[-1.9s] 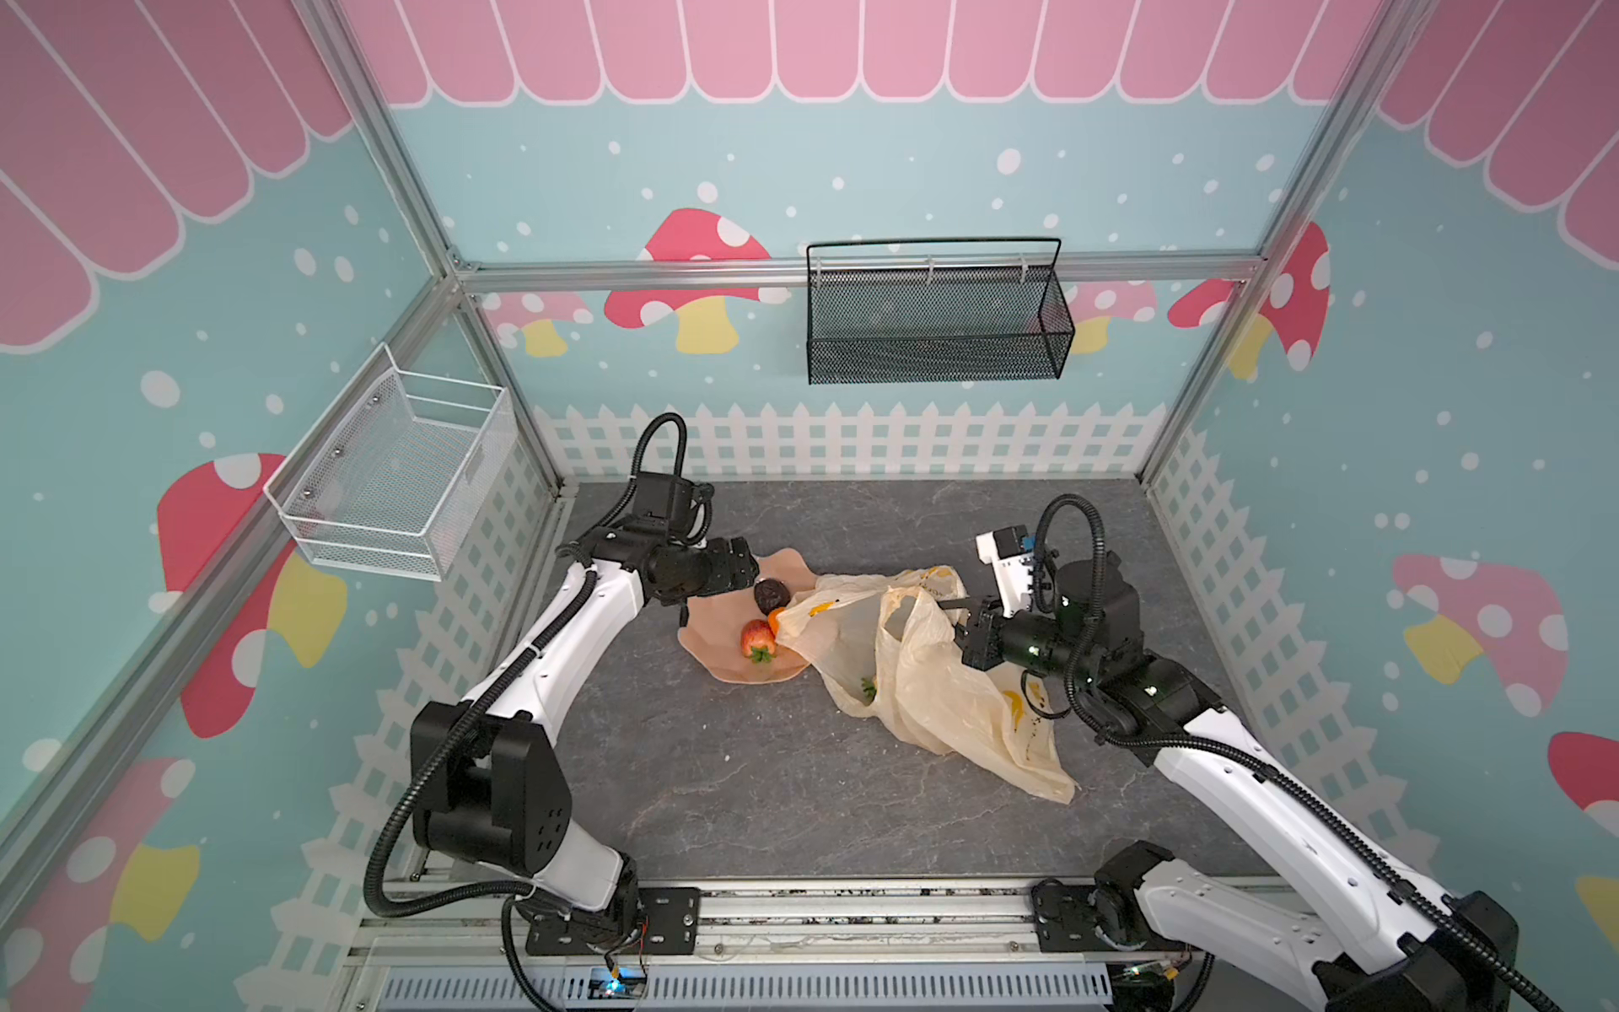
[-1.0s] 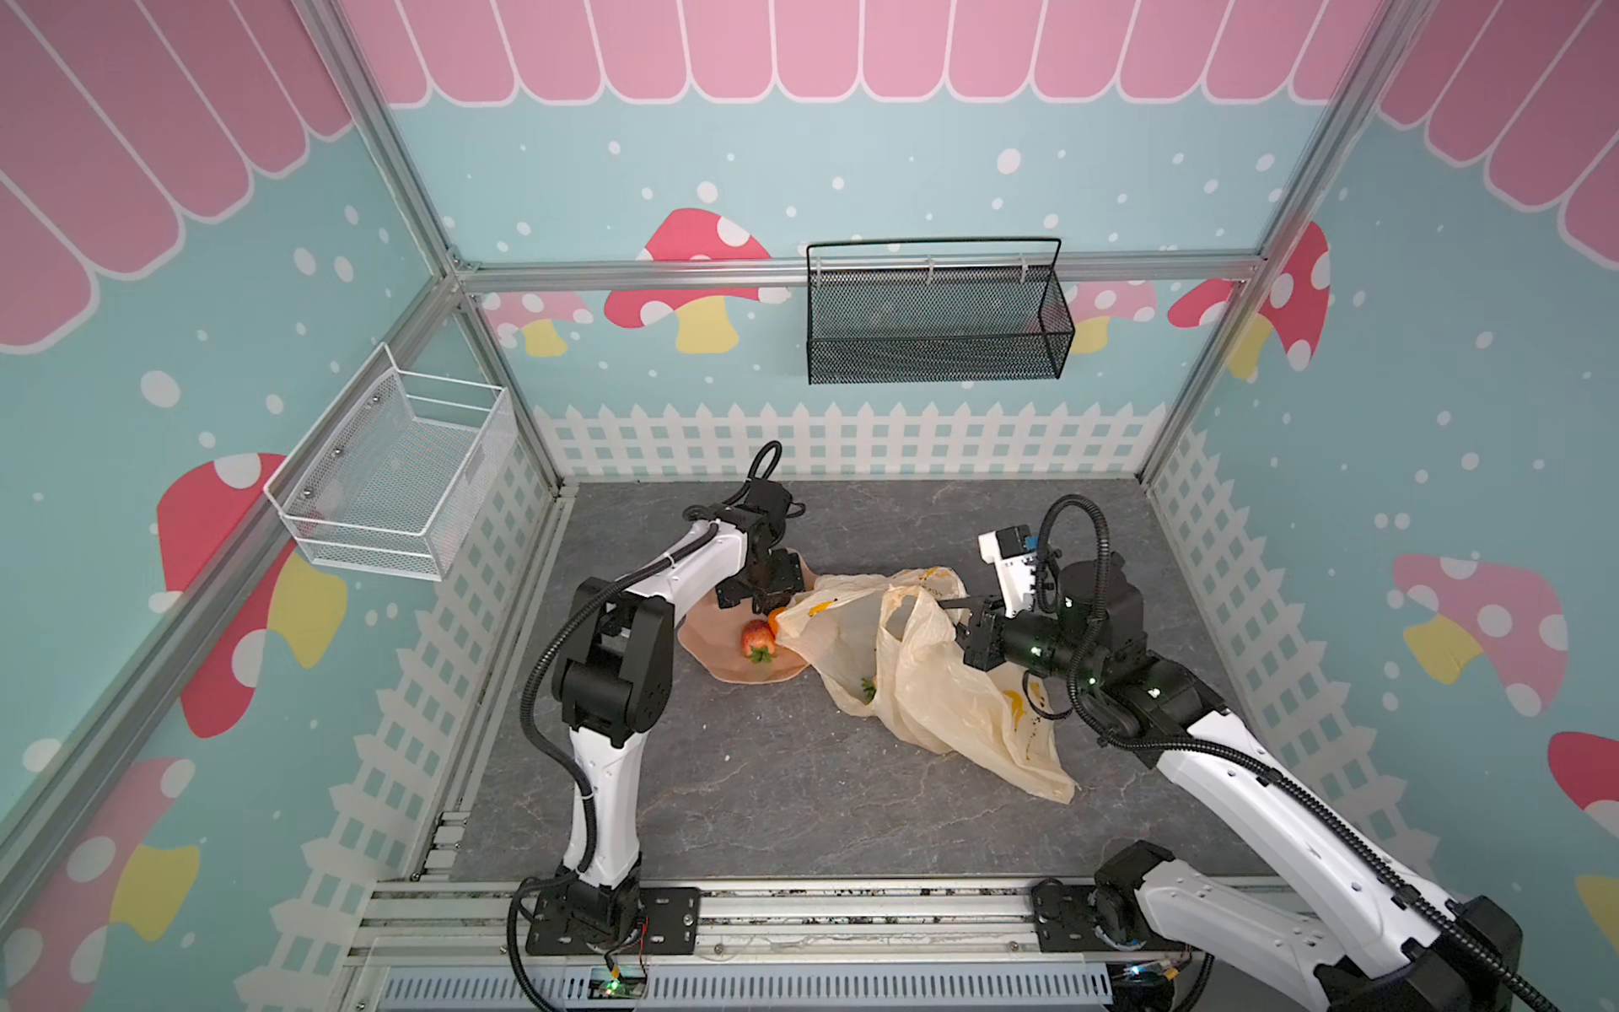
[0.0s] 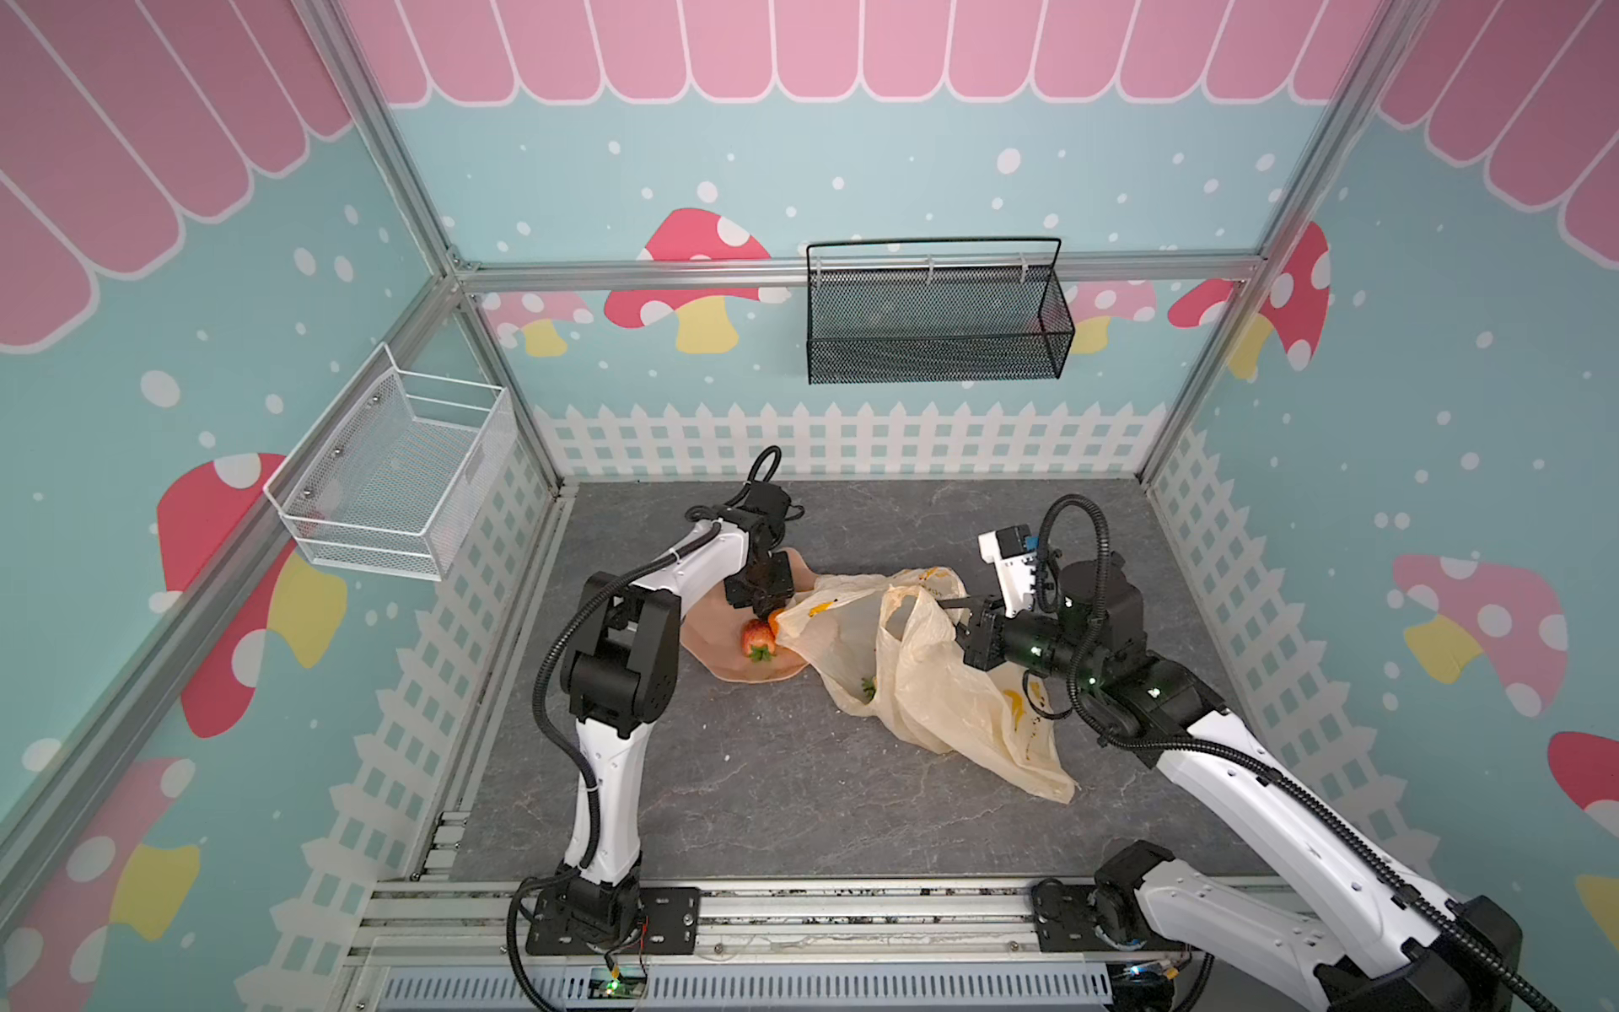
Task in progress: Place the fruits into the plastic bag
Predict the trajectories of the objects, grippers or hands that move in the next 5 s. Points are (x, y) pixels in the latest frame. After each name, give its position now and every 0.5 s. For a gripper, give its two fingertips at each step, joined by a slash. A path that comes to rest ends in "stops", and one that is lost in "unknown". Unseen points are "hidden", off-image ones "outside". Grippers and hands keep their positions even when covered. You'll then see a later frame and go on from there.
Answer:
dark brown round fruit: (769, 595) (751, 557) (739, 514) (783, 561) (828, 608) (847, 654) (856, 677) hidden hidden hidden hidden
robot's left gripper: (754, 601)/(781, 595) (737, 562)/(765, 555) (725, 513)/(754, 510) (784, 547)/(809, 558) (824, 593)/(846, 610) (840, 644)/(862, 660) (841, 665)/(863, 681) (877, 677)/(898, 694) (892, 673)/(923, 698) (866, 628)/(901, 645) (797, 601)/(833, 610)

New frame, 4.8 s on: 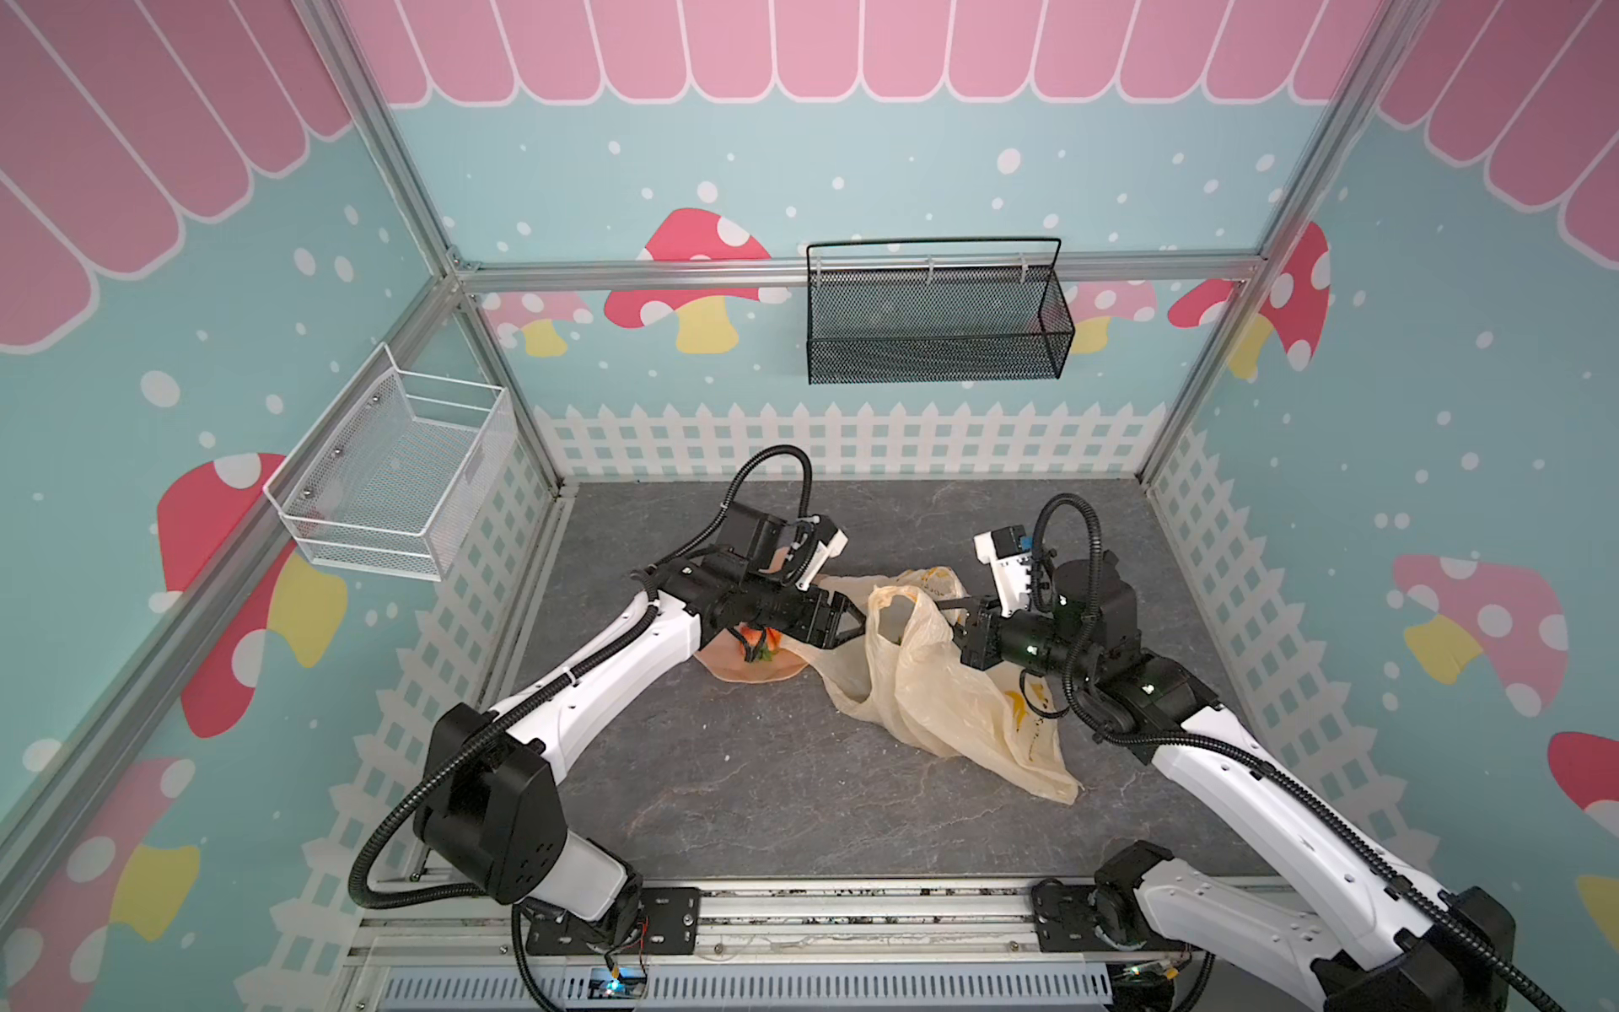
orange: (782, 622) (782, 622) (782, 622) (780, 625) (777, 629) (770, 606) (762, 565) (770, 536) (802, 576) (844, 633) (854, 669)
robot's left gripper: (833, 613)/(867, 627) (735, 591)/(777, 589) (730, 608)/(774, 601) (762, 613)/(806, 610) (761, 624)/(801, 622) (768, 631)/(793, 630) (747, 554)/(773, 553) (753, 535)/(778, 541) (794, 579)/(814, 596) (831, 633)/(848, 652) (836, 667)/(852, 685)

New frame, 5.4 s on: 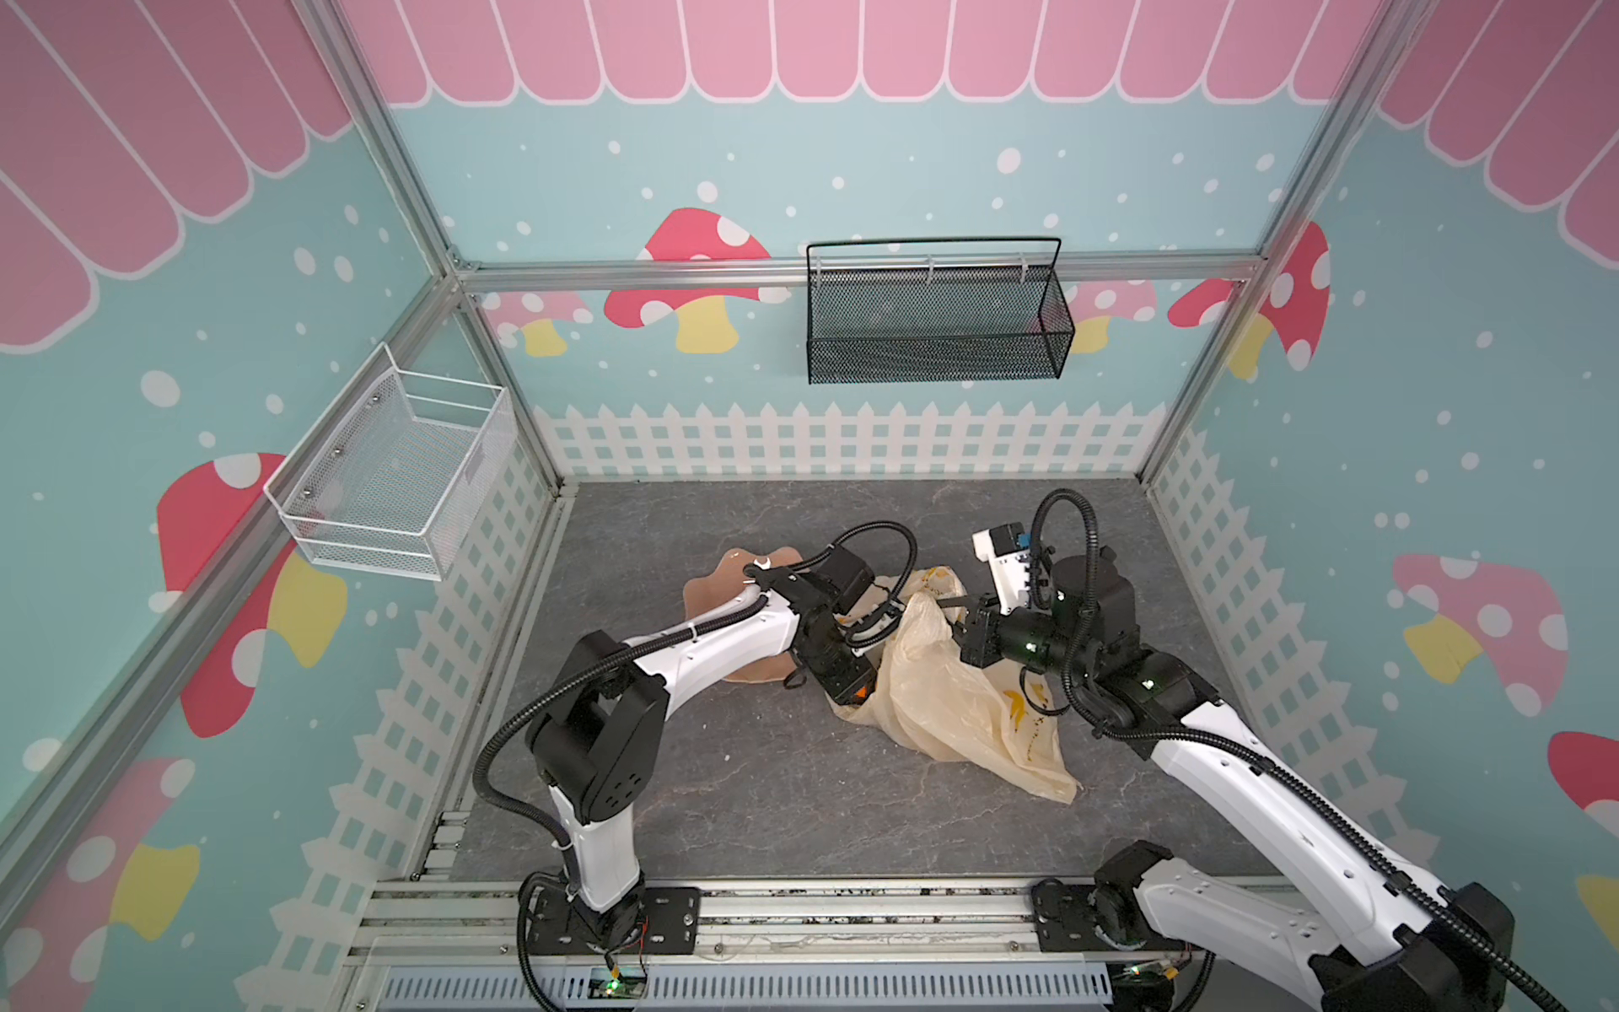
robot's left gripper: (853, 681)/(868, 699) (885, 678)/(905, 703) (899, 681)/(927, 710) (861, 626)/(895, 645) (836, 621)/(872, 642) (778, 599)/(817, 610) (698, 602)/(753, 596) (720, 625)/(774, 625) (727, 643)/(773, 643) (740, 640)/(768, 640) (726, 617)/(753, 615)

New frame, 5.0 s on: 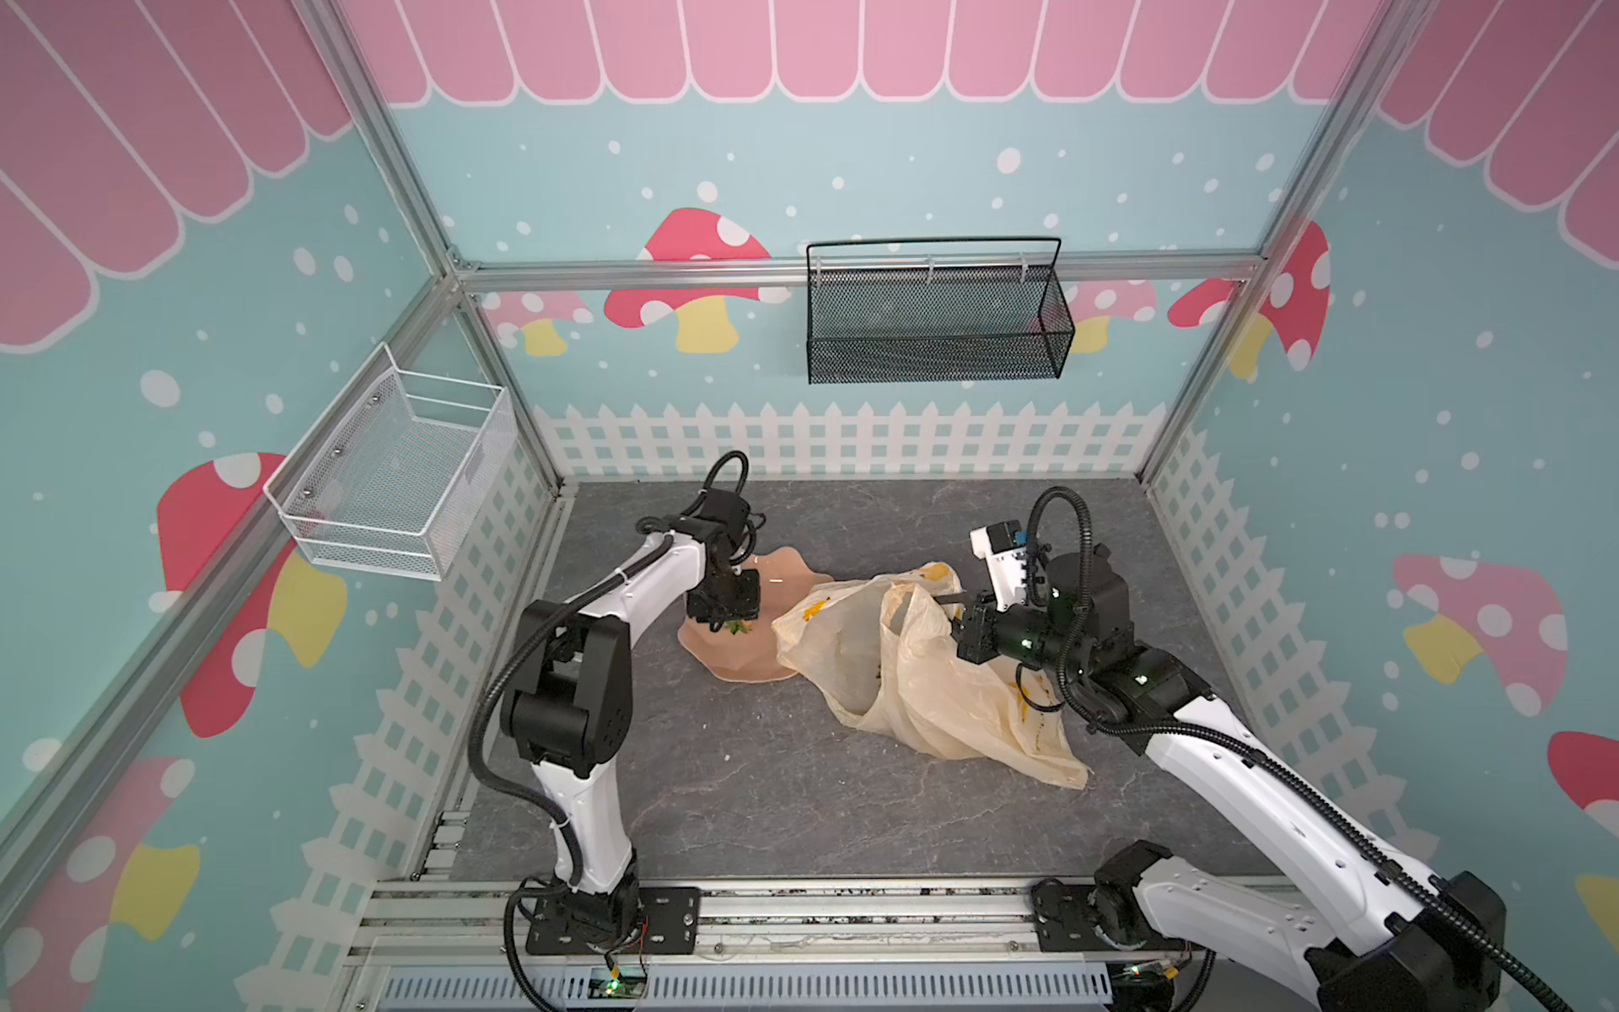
red strawberry: (736, 610) (724, 531) (795, 557) (830, 606) (846, 650) hidden hidden (883, 670) (877, 672) (862, 681) (860, 686)
robot's left gripper: (726, 617)/(753, 615) (711, 540)/(739, 539) (778, 557)/(801, 569) (813, 608)/(832, 626) (827, 662)/(846, 679) (849, 663)/(867, 680) (899, 673)/(921, 691) (891, 658)/(936, 680) (889, 639)/(934, 656) (836, 632)/(889, 650) (782, 599)/(842, 612)

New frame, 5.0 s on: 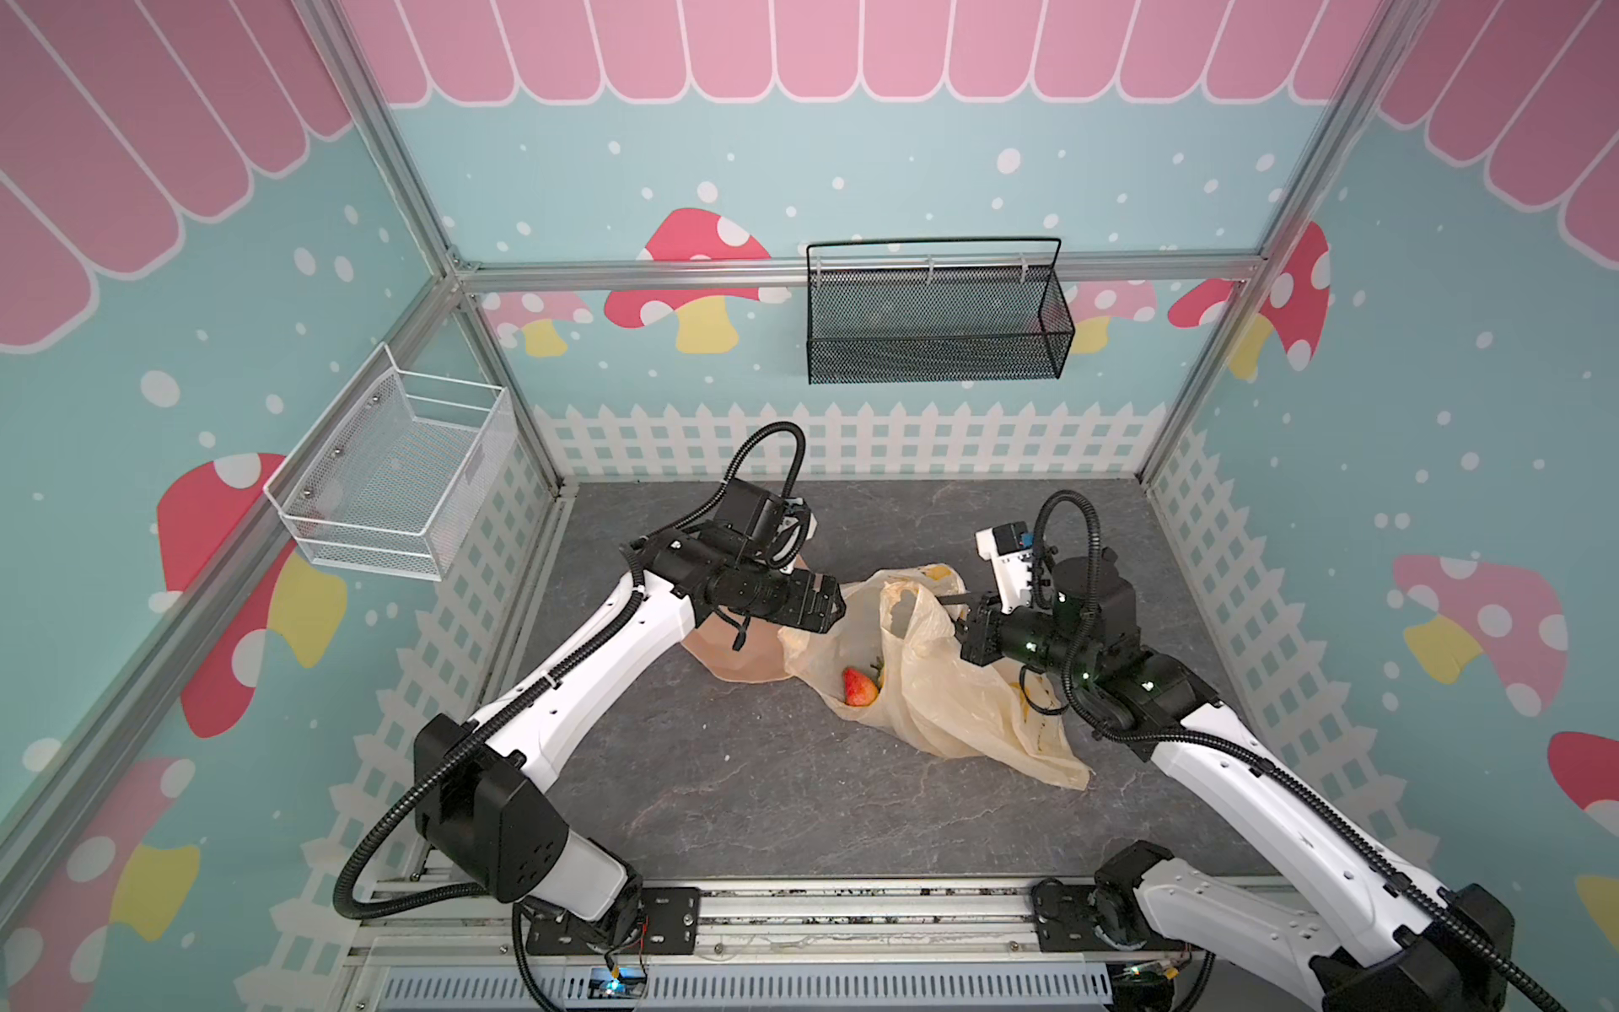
cream plastic bag: (931, 670) (931, 670) (935, 670) (927, 659) (907, 642) (900, 641) (898, 646) stops
robot's left gripper: (782, 599)/(842, 612) (775, 610)/(832, 632) (815, 617)/(816, 617) (839, 586)/(839, 586) (827, 552)/(828, 552) (830, 549)/(831, 549) (829, 555)/(830, 555) stops
robot's right gripper: (930, 604)/(931, 603) (932, 603)/(932, 603) (942, 603)/(943, 603) (963, 608)/(964, 608) (978, 580)/(994, 581) (967, 552)/(999, 545) (911, 625)/(925, 623) (818, 682)/(855, 689) (800, 716)/(849, 716) (828, 732)/(879, 731) (844, 746)/(898, 743)

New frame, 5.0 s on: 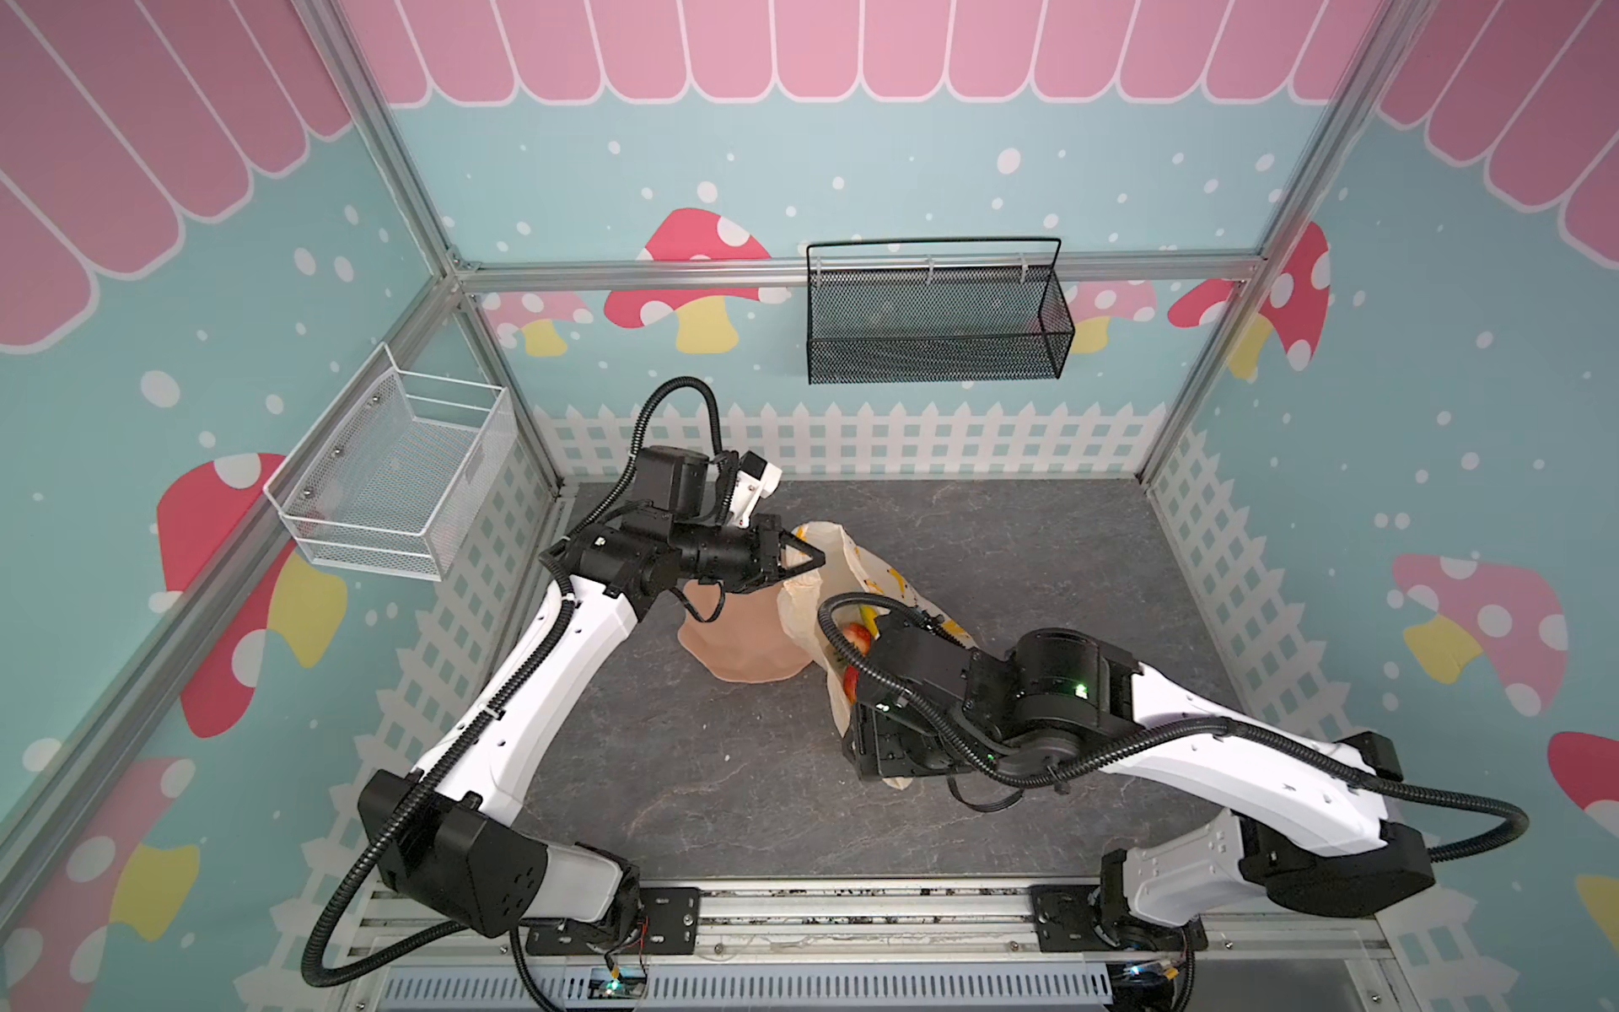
orange: hidden hidden hidden (903, 650) hidden (855, 635) stops
cream plastic bag: (895, 658) (895, 658) (897, 650) (910, 612) (890, 597) (878, 620) stops
pink scalloped plate: (754, 615) (754, 615) (752, 615) (740, 616) (704, 605) stops
robot's left gripper: (822, 560)/(822, 560) (822, 560)/(822, 560) (810, 552)/(811, 552) (814, 478)/(814, 478) (830, 421)/(830, 421) (811, 478)/(813, 477) (769, 492)/(793, 467) (695, 507)/(734, 475) (660, 515)/(710, 491) (587, 594)/(648, 575) (610, 618)/(667, 606)
robot's right gripper: (847, 746)/(901, 744) (855, 727)/(902, 726) (879, 697)/(880, 697) (985, 573)/(986, 573) (979, 574)/(979, 574) (969, 645)/(970, 645) (945, 632)/(975, 636) (1022, 611)/(1082, 628) (1045, 533)/(1113, 558) (1102, 555)/(1159, 582) (1065, 609)/(1126, 621)

